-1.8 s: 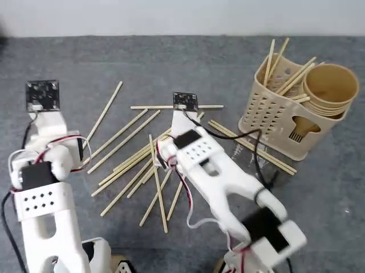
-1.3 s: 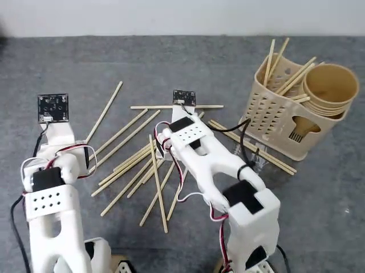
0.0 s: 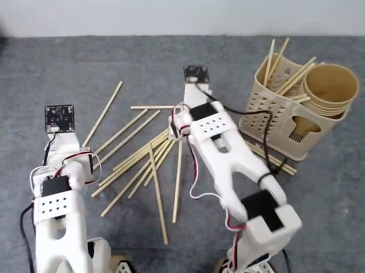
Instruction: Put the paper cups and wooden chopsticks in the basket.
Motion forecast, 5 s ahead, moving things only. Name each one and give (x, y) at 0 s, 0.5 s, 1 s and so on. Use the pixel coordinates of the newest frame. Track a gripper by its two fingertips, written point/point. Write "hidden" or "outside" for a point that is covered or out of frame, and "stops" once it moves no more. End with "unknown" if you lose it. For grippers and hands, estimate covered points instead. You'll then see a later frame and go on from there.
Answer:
wooden chopstick: (179, 172) (194, 121) (240, 64) (285, 42) (299, 54) hidden hidden (289, 82) stops
wooden chopstick: (180, 162) (197, 105) (245, 49) (290, 29) (303, 43) (270, 81) stops
left gripper: (71, 173)/(86, 171) (71, 173)/(86, 171) (71, 173)/(86, 171) (71, 173)/(86, 171) (71, 173)/(86, 171) (71, 173)/(86, 171) (67, 159)/(90, 165) (84, 128)/(103, 142) (104, 122)/(123, 140) (113, 123)/(128, 141) (122, 127)/(130, 138)
right gripper: (179, 136)/(185, 136) (197, 91)/(203, 91) (249, 34)/(256, 35) (299, 5)/(306, 6) (311, 2)/(319, 3) (298, 28)/(319, 28) (259, 117)/(281, 118) (241, 165)/(261, 165) (231, 177)/(250, 176) (229, 180)/(248, 179) (229, 180)/(248, 180)

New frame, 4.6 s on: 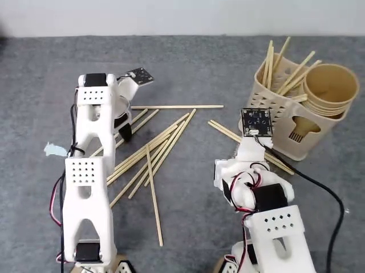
wooden chopstick: (100, 119) (100, 119) (99, 118) (99, 118) (99, 118) (98, 117) (98, 117) (97, 116) (95, 113) stops
wooden chopstick: (111, 140) (115, 140) (115, 134) (115, 127) (114, 121) (111, 119) (109, 118) (109, 118) (108, 118) (116, 111) (147, 81)
wooden chopstick: (123, 141) (121, 136) (117, 134) (112, 132) (107, 130) (104, 128) (103, 127) (103, 125) (105, 122) (103, 127) (100, 131)
wooden chopstick: (177, 107) (177, 107) (177, 103) (177, 99) (177, 95) (177, 92) (177, 91) (177, 91) (186, 85) (200, 80) (206, 79)
left gripper: (114, 124)/(128, 142) (124, 127)/(131, 136) (121, 122)/(131, 138) (118, 116)/(131, 139) (114, 111)/(130, 138) (107, 108)/(122, 130) (99, 109)/(115, 128) (98, 114)/(109, 127) (101, 116)/(106, 124) (106, 110)/(110, 115) (139, 77)/(143, 80)
right gripper: (229, 180)/(248, 180) (229, 180)/(248, 180) (229, 180)/(248, 180) (229, 180)/(248, 180) (229, 180)/(248, 180) (229, 180)/(248, 180) (229, 180)/(248, 180) (229, 180)/(248, 180) (229, 180)/(248, 180) (229, 180)/(248, 180) (239, 178)/(257, 180)

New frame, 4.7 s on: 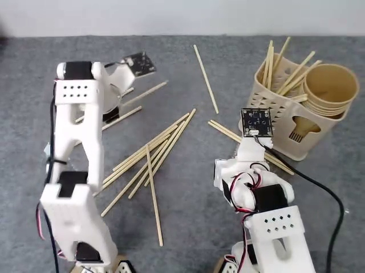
wooden chopstick: (121, 105) (164, 65) (206, 25) (252, 32) (263, 40) (266, 71) (266, 79) stops
left gripper: (109, 105)/(113, 110) (159, 58)/(164, 61) (208, 12)/(215, 12) (253, 21)/(260, 22) (260, 38)/(268, 40) (254, 49)/(269, 53) (200, 65)/(217, 69) (136, 81)/(152, 86) (71, 98)/(87, 102) (79, 104)/(91, 113) (90, 112)/(96, 121)
right gripper: (229, 180)/(248, 180) (245, 177)/(263, 180) (260, 174)/(278, 180) (273, 173)/(289, 181) (275, 173)/(291, 181) (275, 173)/(291, 181) (273, 174)/(290, 182) (270, 175)/(287, 182) stops

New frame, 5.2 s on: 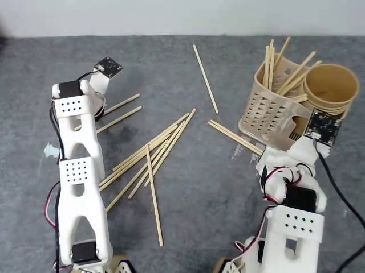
wooden chopstick: (99, 117) (119, 140) (122, 145) (126, 150) (127, 151) (125, 149) (124, 147) (127, 146) (132, 145) (139, 136) (158, 108)
wooden chopstick: (100, 131) (113, 148) (123, 150) (133, 151) (137, 151) (136, 149) (134, 147) (137, 146) (140, 144) (143, 136) (161, 109)
wooden chopstick: (151, 142) (151, 142) (151, 142) (151, 142) (150, 141) (149, 139) (148, 137) (153, 135) (156, 132) stops
wooden chopstick: (139, 156) (139, 156) (139, 156) (139, 156) (138, 154) (136, 152) (134, 149) (137, 146) (140, 143) stops
wooden chopstick: (131, 166) (131, 166) (131, 165) (131, 164) (130, 162) (128, 160) (126, 157) (127, 155) (129, 154) (127, 154) (124, 155)
left gripper: (93, 113)/(98, 121) (112, 131)/(117, 140) (115, 139)/(123, 154) (117, 148)/(129, 167) (118, 150)/(130, 171) (117, 149)/(127, 167) (116, 147)/(124, 164) (120, 147)/(126, 161) (125, 147)/(130, 156) (131, 138)/(135, 146) (149, 113)/(154, 119)

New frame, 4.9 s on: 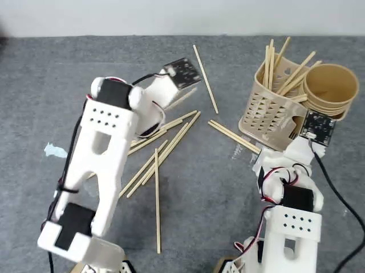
wooden chopstick: (151, 119) (188, 64) (224, 49) (258, 45) (281, 56) (283, 92) stops
wooden chopstick: (153, 120) (194, 66) (208, 100) (215, 157) (219, 191) (219, 191) (219, 191) (219, 191) (219, 191) (218, 192) (216, 195)
left gripper: (140, 125)/(145, 131) (183, 68)/(189, 72) (221, 48)/(228, 51) (258, 37)/(265, 40) (275, 33)/(287, 39) (261, 42)/(286, 53) (159, 47)/(188, 56) (93, 78)/(119, 83) (80, 104)/(103, 106) (86, 125)/(109, 128) (94, 148)/(116, 151)
right gripper: (265, 175)/(282, 183) (265, 175)/(282, 183) (268, 175)/(285, 183) (272, 175)/(289, 183) (275, 175)/(291, 183) (275, 175)/(291, 183) (252, 177)/(270, 181) (223, 166)/(241, 166) (211, 160)/(229, 158) (211, 162)/(224, 161) (212, 167)/(217, 166)

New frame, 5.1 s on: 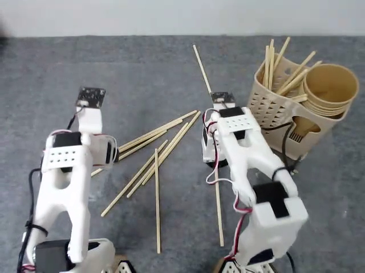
wooden chopstick: (218, 195) (224, 152) (281, 58) (289, 46) (278, 63) (262, 88) stops
wooden chopstick: (135, 178) (135, 178) (135, 178) (135, 178) (135, 178) (135, 178) (135, 178) (135, 178) (132, 173) (133, 171) (152, 116)
left gripper: (95, 154)/(117, 156) (98, 159)/(119, 163) (98, 159)/(119, 163) (98, 159)/(119, 163) (98, 159)/(119, 163) (98, 159)/(119, 165) (105, 162)/(124, 174) (120, 162)/(136, 177) (129, 162)/(138, 171) (135, 164)/(140, 170) (154, 111)/(159, 115)
right gripper: (214, 165)/(219, 165) (220, 129)/(226, 128) (289, 22)/(296, 23) (300, 18)/(308, 19) (292, 39)/(306, 41) (261, 104)/(282, 107) (234, 173)/(253, 175) (230, 185)/(248, 188) stops

